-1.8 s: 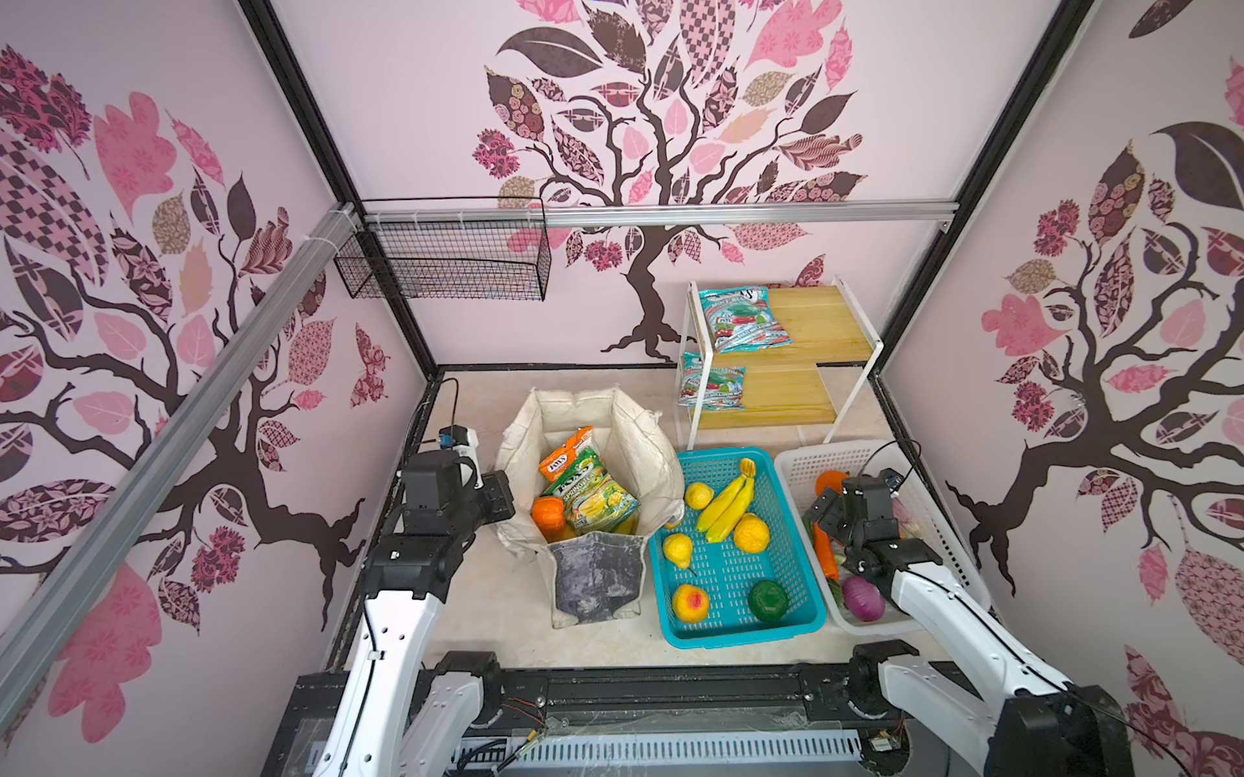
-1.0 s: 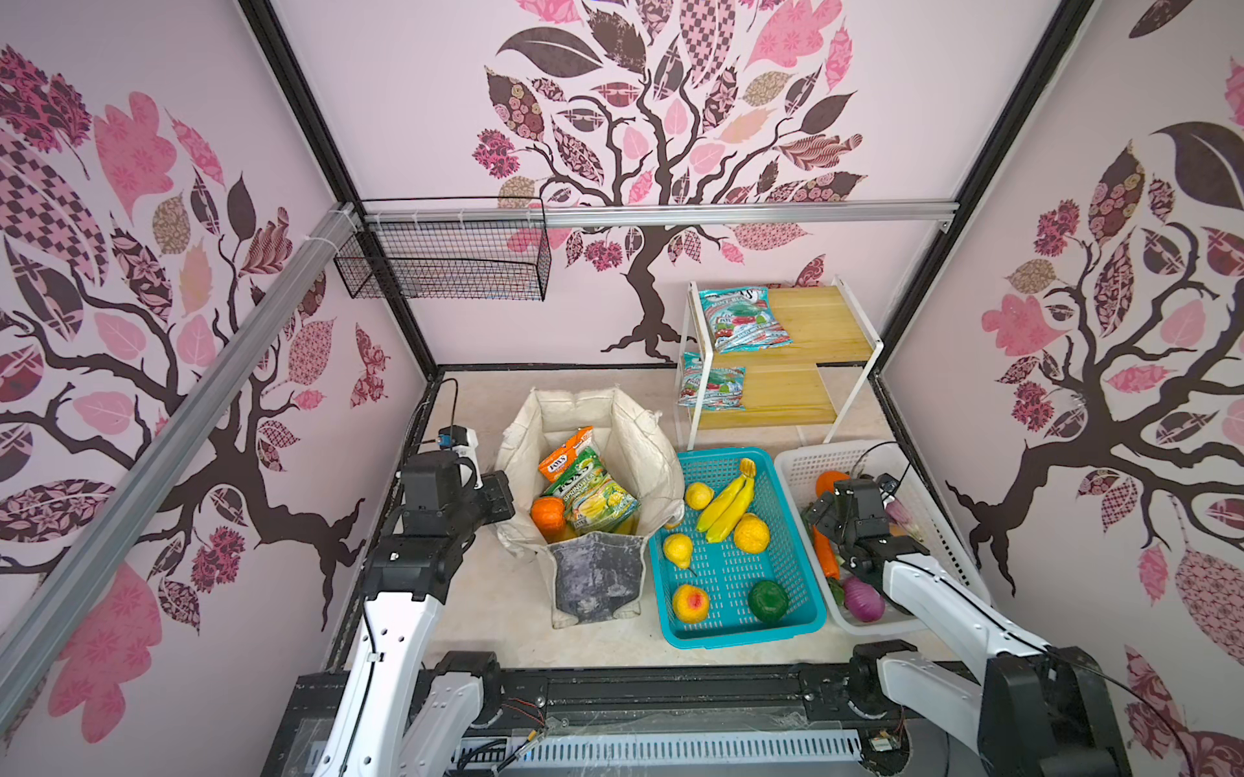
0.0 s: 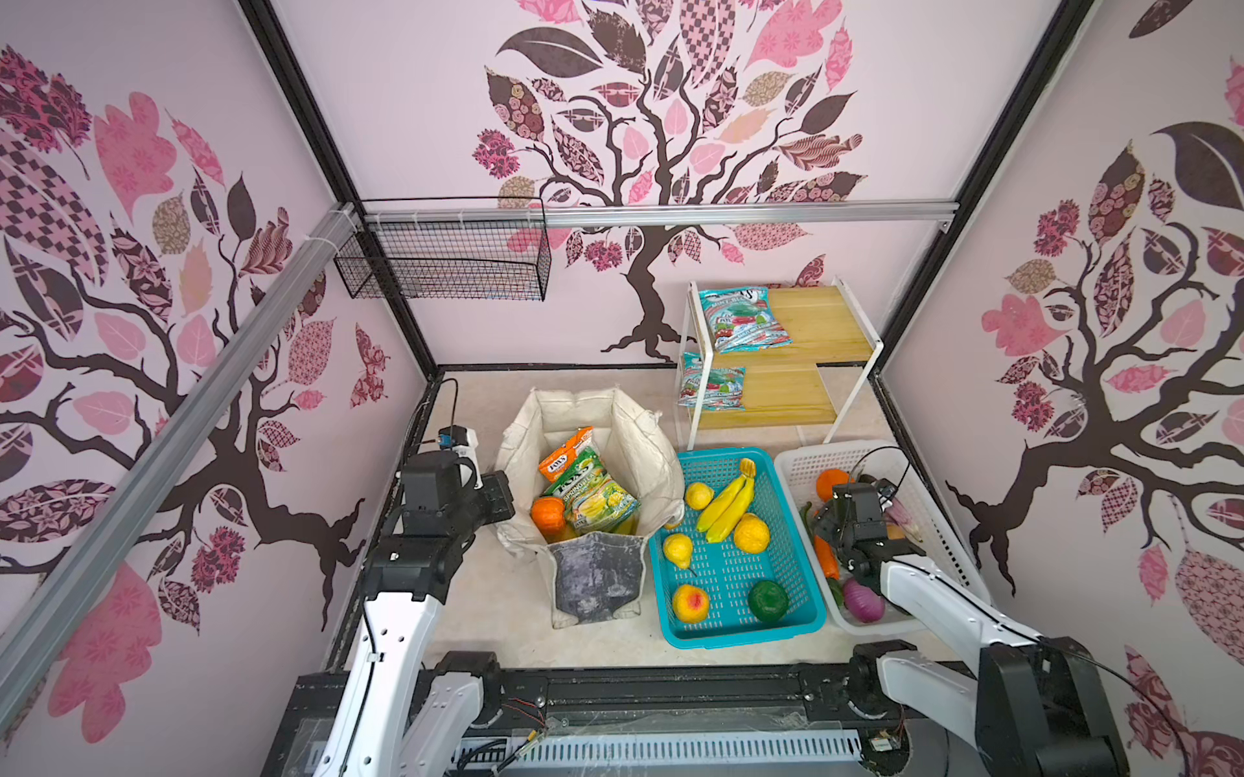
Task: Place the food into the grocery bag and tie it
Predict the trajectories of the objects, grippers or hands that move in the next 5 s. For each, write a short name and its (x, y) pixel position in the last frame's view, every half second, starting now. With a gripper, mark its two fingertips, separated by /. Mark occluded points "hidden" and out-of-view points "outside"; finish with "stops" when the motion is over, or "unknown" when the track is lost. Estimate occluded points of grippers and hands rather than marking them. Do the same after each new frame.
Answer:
red tomato: hidden (838, 493) (832, 477) (772, 459) (653, 457) (587, 480) (585, 487) stops
robot's right gripper: (824, 512)/(855, 535) (824, 495)/(853, 516) (814, 471)/(841, 488) (760, 464)/(785, 468) (640, 469)/(665, 459) (572, 494)/(603, 480) (571, 500)/(611, 483) (577, 489)/(621, 471) (639, 472)/(682, 463) (658, 477)/(680, 476) (661, 450)/(663, 450)

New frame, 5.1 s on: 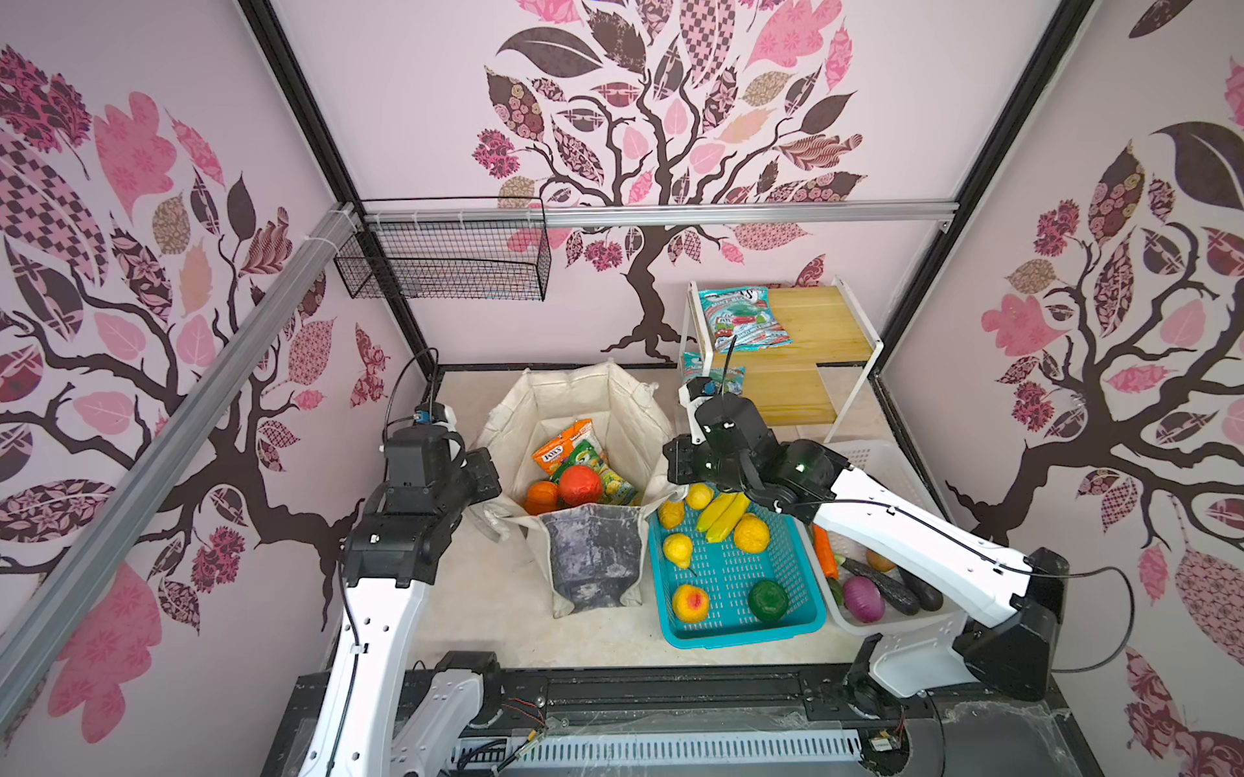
robot's left gripper: (480, 460)/(481, 459) (486, 466)/(487, 465) (497, 475)/(499, 474) (492, 477)/(494, 477) (492, 483)/(494, 483) (493, 484)/(494, 483) (493, 485)/(494, 484) (493, 485)/(494, 484) (493, 485)/(495, 484) (487, 479)/(512, 471) (428, 468)/(468, 438)
robot's right gripper: (665, 448)/(667, 448) (639, 455)/(641, 455) (611, 472)/(626, 468) (656, 455)/(691, 454) (672, 491)/(700, 500) (631, 510)/(656, 520) (629, 502)/(648, 510) (624, 505)/(629, 507) (664, 485)/(667, 486) (706, 443)/(711, 442) (719, 446)/(724, 446)

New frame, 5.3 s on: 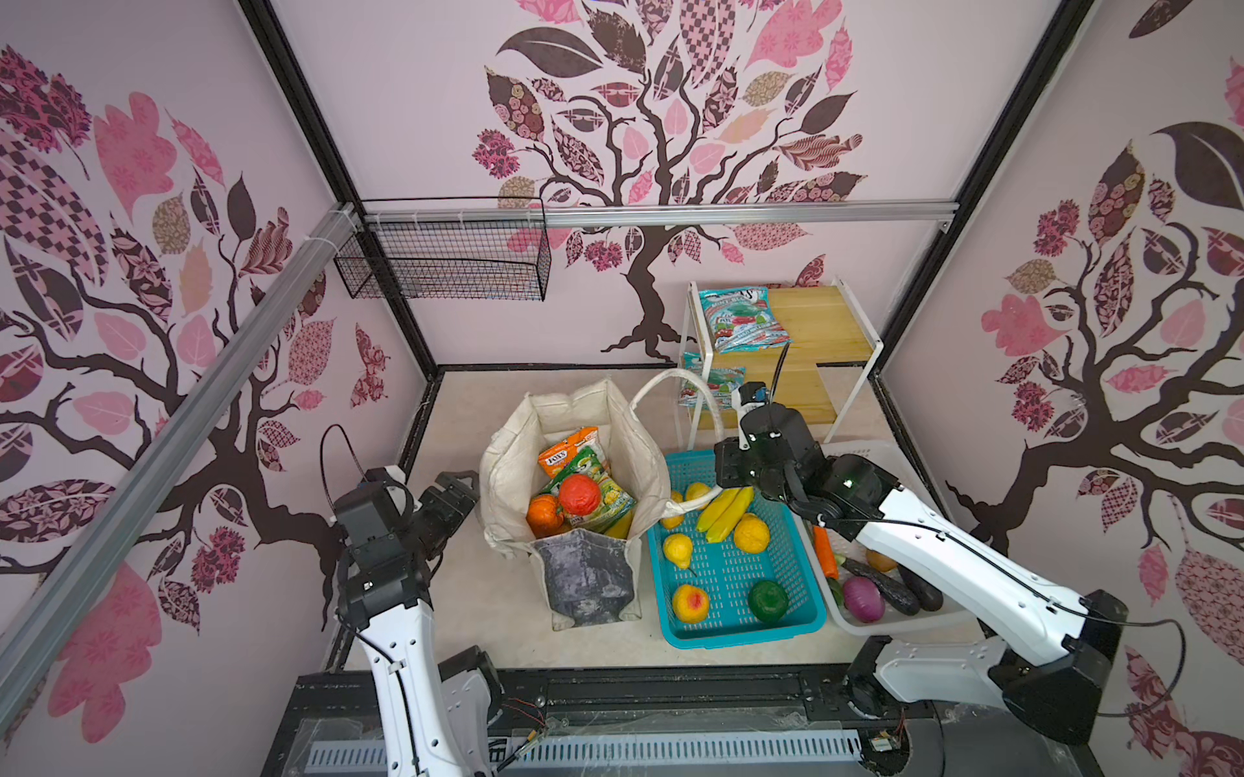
robot's left gripper: (451, 509)/(475, 475) (485, 542)/(495, 504) (508, 523)/(509, 514) (448, 473)/(449, 471) (522, 399)/(524, 397) (577, 397)/(579, 397) (575, 389)/(578, 388) (568, 404)/(579, 403) (547, 412)/(585, 413) (503, 389)/(565, 389) (456, 398)/(505, 371)
robot's right gripper: (716, 447)/(721, 447) (716, 446)/(721, 446) (714, 452)/(718, 452) (716, 438)/(721, 438) (688, 433)/(693, 432) (640, 458)/(644, 456) (631, 474)/(634, 471) (599, 457)/(602, 455) (579, 441)/(581, 439) stops

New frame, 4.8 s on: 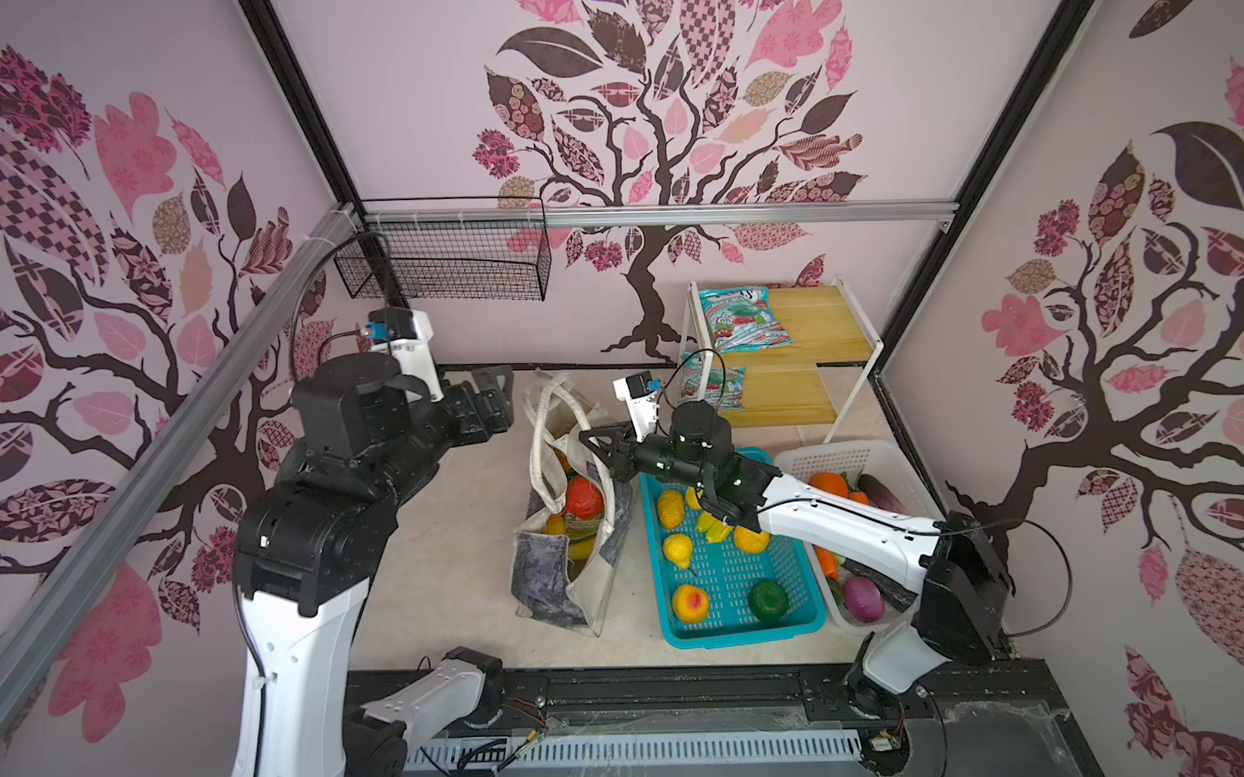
robot's left gripper: (453, 383)/(511, 372) (470, 402)/(498, 363) (519, 413)/(517, 365) (535, 421)/(529, 373) (539, 412)/(532, 375) (543, 405)/(536, 371) (551, 395)/(547, 374) (549, 386)/(549, 383) (555, 390)/(554, 387) (561, 391)/(561, 389) (564, 395)/(564, 393)
robot's right gripper: (580, 435)/(583, 433) (585, 437)/(588, 435) (587, 440)/(590, 438) (587, 442)/(591, 440) (586, 443)/(589, 441) (586, 444)/(589, 442) (579, 445)/(582, 442) (572, 457)/(592, 441) (606, 447)/(629, 424) (617, 465)/(638, 441) (596, 487)/(610, 453)

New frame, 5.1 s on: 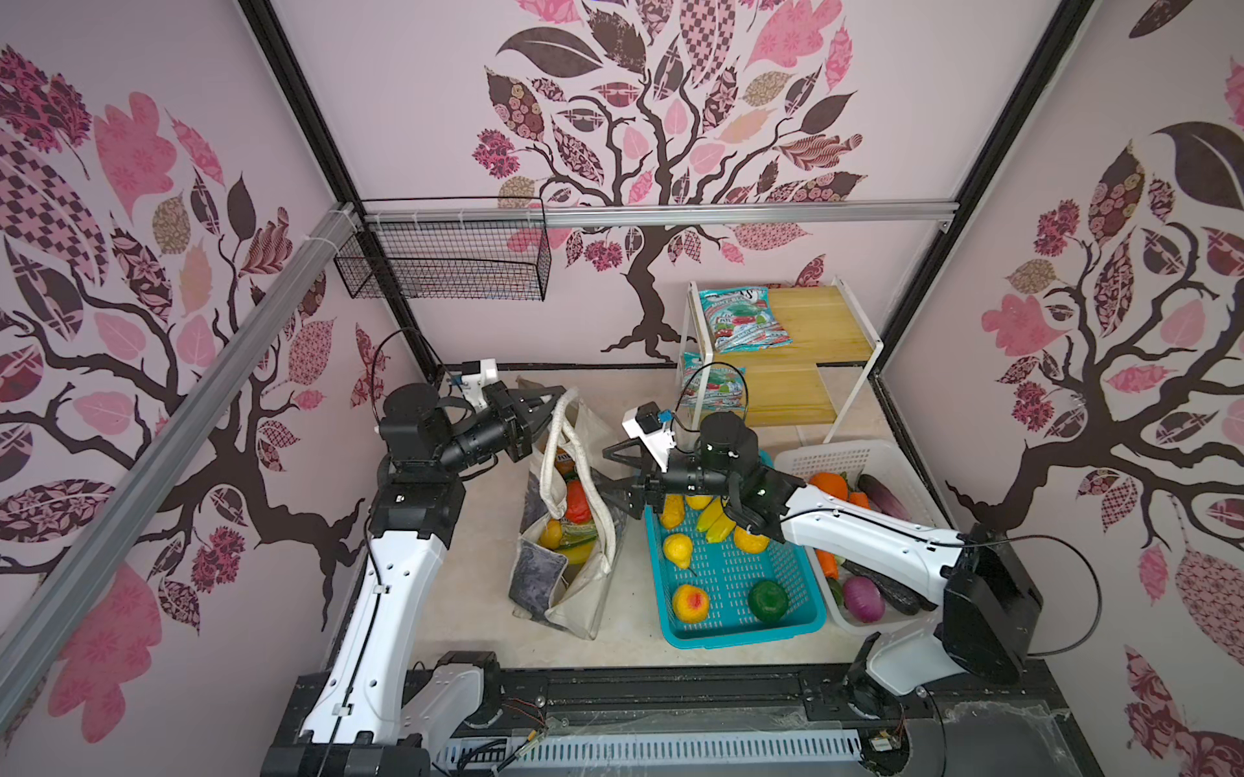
robot's left gripper: (564, 395)/(564, 393) (561, 400)/(561, 398) (548, 410)/(549, 408) (545, 414)/(546, 413) (538, 413)/(539, 412) (526, 411)/(527, 410) (469, 392)/(470, 390) (462, 395)/(462, 393) (488, 424)/(490, 422) (494, 433)/(496, 432) (498, 432)/(500, 431)
robot's right gripper: (590, 492)/(601, 457) (546, 498)/(549, 457) (519, 492)/(521, 460) (512, 481)/(514, 465) (510, 480)/(512, 462) (514, 470)/(514, 468) (577, 475)/(579, 472) (619, 462)/(621, 460) (617, 467)/(619, 465) (592, 483)/(605, 462) (565, 479)/(572, 456)

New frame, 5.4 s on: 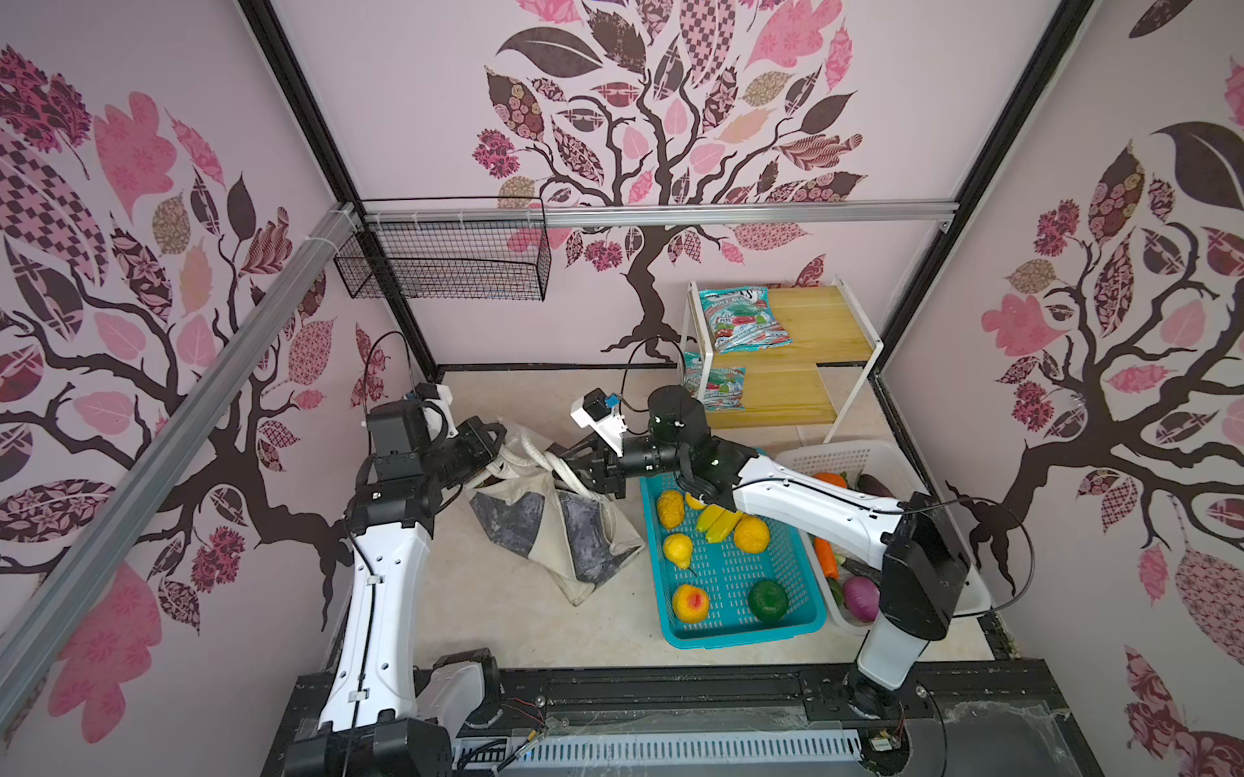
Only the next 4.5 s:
cream canvas tote bag: (554, 511) (554, 510) (554, 503) (554, 498) (554, 496) (550, 495) (544, 495) (546, 496) (549, 493) (546, 484)
robot's left gripper: (500, 432)/(502, 431) (501, 433)/(503, 432) (452, 422)/(453, 420) (461, 430)/(461, 428) (475, 455)/(476, 453) (468, 461)/(470, 460) (465, 458)/(466, 456) (445, 459)/(447, 457) (447, 445)/(448, 443) (427, 418)/(428, 416)
robot's right gripper: (552, 476)/(555, 463) (543, 478)/(544, 477) (595, 461)/(597, 459) (621, 448)/(623, 446) (625, 431)/(628, 429) (602, 432)/(605, 429) (574, 416)/(576, 413) (626, 419)/(628, 416) (650, 446)/(653, 444) (635, 410)/(638, 408)

